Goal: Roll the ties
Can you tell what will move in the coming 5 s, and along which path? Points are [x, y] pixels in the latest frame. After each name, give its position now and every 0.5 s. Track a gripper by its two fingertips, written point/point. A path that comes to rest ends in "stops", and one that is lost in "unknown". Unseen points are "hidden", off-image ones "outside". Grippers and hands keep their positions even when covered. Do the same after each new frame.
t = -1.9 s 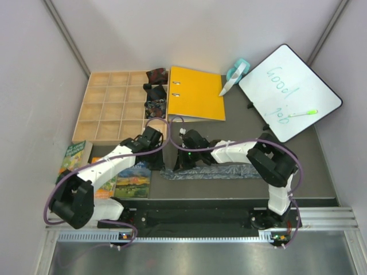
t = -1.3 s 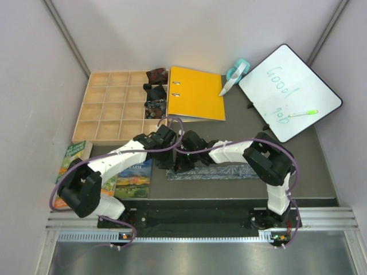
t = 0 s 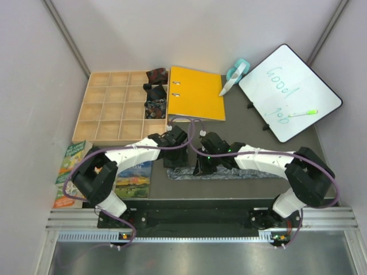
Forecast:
grey patterned tie: [225, 172] [225, 172] [225, 172] [225, 172] [225, 172] [225, 172] [225, 172] [225, 172] [225, 172] [222, 173] [217, 173]
robot's left gripper: [174, 167]/[186, 167] [168, 162]/[181, 161] [151, 162]/[163, 161] [148, 170]/[160, 167] [152, 171]/[165, 168] [160, 173]/[173, 170] [165, 174]/[176, 171] [171, 173]/[177, 172] [172, 172]/[174, 171] [161, 170]/[164, 170] [156, 170]/[159, 170]
robot's right gripper: [194, 174]/[195, 174] [188, 167]/[189, 168] [175, 163]/[176, 163] [171, 166]/[171, 166] [177, 171]/[177, 171] [179, 172]/[179, 172] [180, 172]/[180, 172] [180, 172]/[180, 172] [180, 172]/[180, 172] [182, 170]/[182, 170] [195, 168]/[195, 168]

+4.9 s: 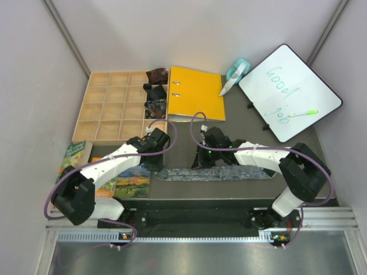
robot's left gripper: [156, 170]/[159, 170] [158, 169]/[161, 169] [162, 168]/[165, 169] [168, 169]/[171, 170] [171, 171]/[174, 171] [172, 170]/[184, 173] [173, 164]/[190, 167] [150, 162]/[167, 159] [145, 166]/[161, 163] [147, 167]/[162, 164] [150, 168]/[165, 165]
robot's right gripper: [192, 168]/[193, 168] [206, 167]/[206, 167] [208, 167]/[209, 168] [209, 166]/[209, 166] [210, 167]/[210, 167] [210, 167]/[210, 167] [207, 167]/[208, 167] [192, 168]/[194, 168] [171, 168]/[172, 168] [172, 171]/[172, 171] [178, 172]/[178, 172]

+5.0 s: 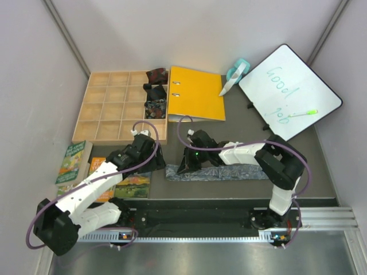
grey patterned tie: [220, 173] [220, 173] [220, 173] [220, 173] [219, 173] [217, 173] [212, 173] stops
robot's left gripper: [151, 168]/[165, 165] [159, 172]/[171, 169] [164, 170]/[173, 168] [168, 172]/[174, 170] [171, 172]/[173, 171] [167, 167]/[169, 166] [162, 166]/[165, 166] [163, 167]/[166, 167] [172, 166]/[175, 167] [178, 168]/[181, 169] [177, 167]/[190, 172]
robot's right gripper: [178, 172]/[179, 172] [179, 172]/[180, 173] [180, 173]/[180, 173] [180, 173]/[181, 173] [180, 173]/[181, 173] [180, 173]/[181, 173] [192, 165]/[193, 166] [217, 162]/[218, 163] [232, 159]/[235, 160] stops

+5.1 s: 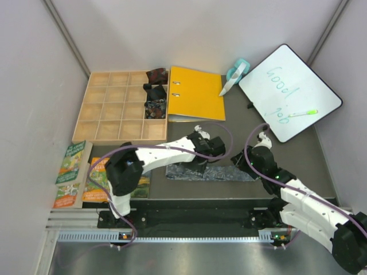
grey patterned tie: [212, 173] [212, 173] [212, 173] [212, 173] [212, 173] [212, 173] [212, 173] [211, 173] [207, 172] [201, 172] [200, 172]
robot's left gripper: [177, 164]/[193, 169] [152, 163]/[169, 162] [155, 167]/[168, 164] [156, 166]/[167, 162] [159, 166]/[169, 163] [162, 171]/[171, 168] [167, 171]/[174, 169] [171, 170]/[174, 169] [162, 166]/[165, 165] [156, 166]/[160, 165] [159, 166]/[162, 167]
robot's right gripper: [232, 158]/[235, 159] [218, 158]/[221, 159] [194, 165]/[198, 166] [181, 164]/[184, 165] [179, 167]/[182, 168] [181, 169]/[183, 170] [181, 170]/[183, 170] [181, 169]/[182, 170] [181, 168]/[184, 169] [203, 156]/[207, 157] [217, 162]/[221, 163]

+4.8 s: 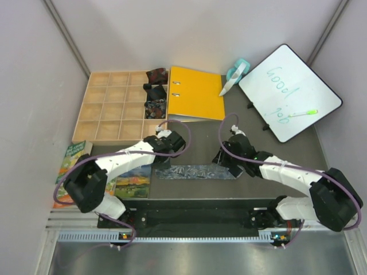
robot's left gripper: [157, 167]/[161, 167] [163, 166]/[167, 167] [171, 168]/[174, 169] [175, 170]/[184, 173] [179, 165]/[191, 168] [155, 162]/[166, 160] [152, 165]/[161, 162] [153, 168]/[162, 166] [158, 169]/[167, 167] [163, 169]/[172, 167] [168, 171]/[175, 169]
robot's right gripper: [213, 161]/[217, 162] [221, 161]/[225, 163] [222, 160]/[226, 162] [221, 160]/[226, 161] [221, 160]/[226, 162] [200, 159]/[205, 160] [180, 167]/[186, 167] [180, 172]/[184, 172] stops

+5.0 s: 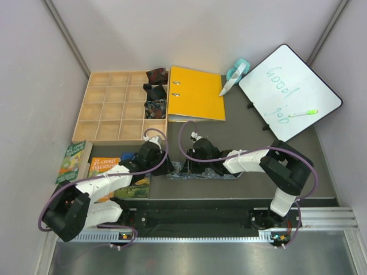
robot's left gripper: [168, 171]/[175, 169] [166, 169]/[171, 168] [160, 167]/[165, 167] [161, 165]/[167, 165] [168, 164]/[172, 165] [177, 165]/[181, 167] [183, 167]/[187, 169] [190, 170]/[196, 173] [194, 169]/[204, 173] [188, 165]/[200, 169] [171, 173]/[179, 175]
robot's right gripper: [182, 172]/[184, 172] [181, 171]/[186, 171] [203, 159]/[212, 160] [217, 160]/[226, 162] [218, 160]/[228, 162] [225, 158]/[235, 162] [231, 158]/[242, 163] [231, 158]/[242, 163] [231, 158]/[242, 163] [230, 159]/[241, 164] [206, 143]/[215, 145]

